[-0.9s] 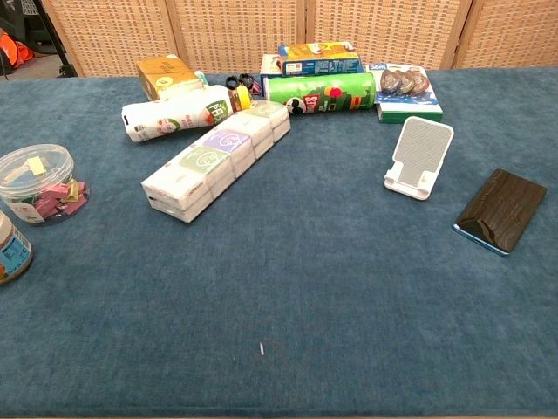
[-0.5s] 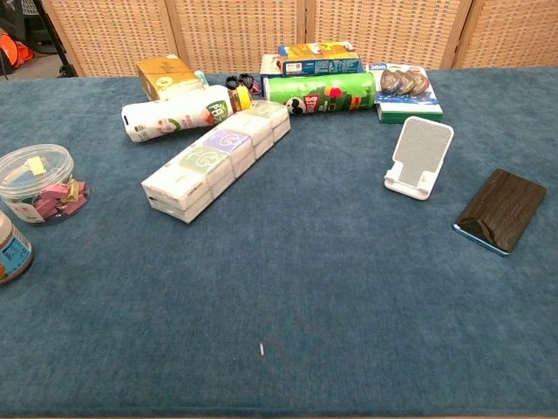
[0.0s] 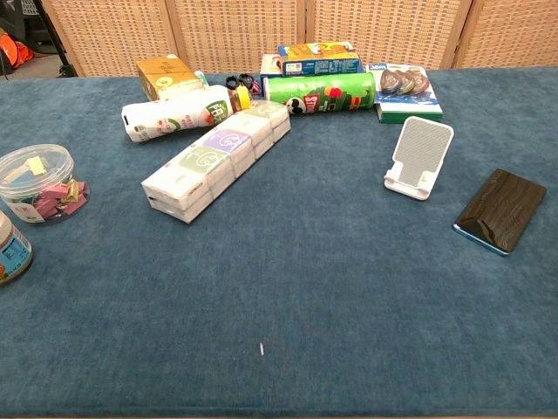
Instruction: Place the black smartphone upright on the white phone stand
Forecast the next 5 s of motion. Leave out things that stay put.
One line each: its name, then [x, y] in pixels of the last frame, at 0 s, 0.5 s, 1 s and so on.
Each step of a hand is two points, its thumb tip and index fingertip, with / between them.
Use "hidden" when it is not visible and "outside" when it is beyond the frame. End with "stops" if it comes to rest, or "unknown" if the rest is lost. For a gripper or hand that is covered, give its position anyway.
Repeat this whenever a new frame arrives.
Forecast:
black smartphone: [500, 210] [500, 210] [500, 210] [500, 210] [500, 210] [500, 210] [525, 211] [527, 128] [470, 67] [440, 67] [428, 78]
five-fingered robot hand: outside [556, 188]/[496, 140] [556, 212]/[483, 167] [556, 227]/[471, 184] [556, 238]/[458, 196] [549, 243]/[455, 203] [555, 232]/[492, 198] [552, 156]/[490, 116] [504, 86]/[433, 61] [465, 94]/[388, 84] [449, 111]/[372, 108]

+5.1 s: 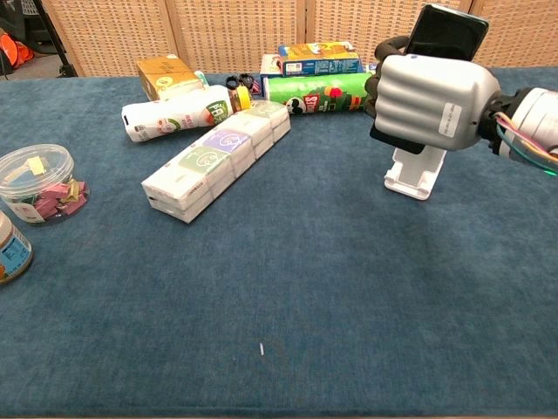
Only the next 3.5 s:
black smartphone: [426, 80] [425, 104] [425, 118] [429, 127] stops
five-fingered robot hand: [447, 114]/[371, 112] [445, 140]/[371, 141] [445, 153]/[378, 156] [448, 161]/[379, 165] [452, 164]/[373, 158] [455, 166]/[370, 146] [498, 128]/[406, 92] outside

